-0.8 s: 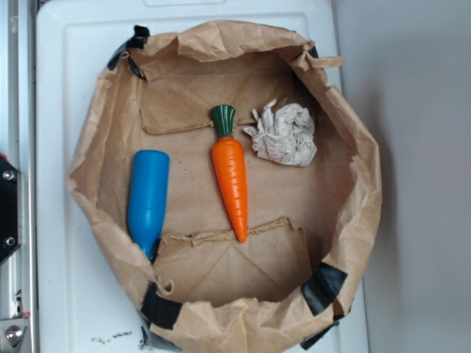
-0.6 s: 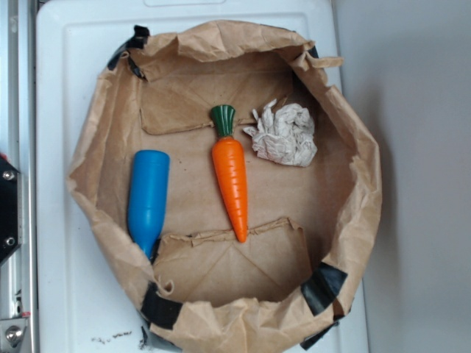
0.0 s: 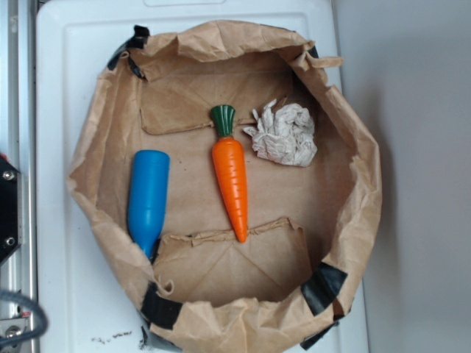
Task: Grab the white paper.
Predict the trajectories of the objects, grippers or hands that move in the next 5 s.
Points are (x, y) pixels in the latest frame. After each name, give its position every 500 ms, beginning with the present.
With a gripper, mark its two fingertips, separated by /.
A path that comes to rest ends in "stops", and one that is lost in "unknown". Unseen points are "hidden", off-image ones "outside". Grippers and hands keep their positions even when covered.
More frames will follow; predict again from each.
black robot gripper: outside (63, 228)/(63, 117) (167, 218)/(167, 112) (209, 215)/(209, 110) (204, 214)/(204, 112) (225, 221)/(227, 129) (257, 199)/(259, 114) (281, 171)/(281, 95) (285, 159)/(282, 106) (286, 146)/(283, 116) (275, 140)/(278, 113)

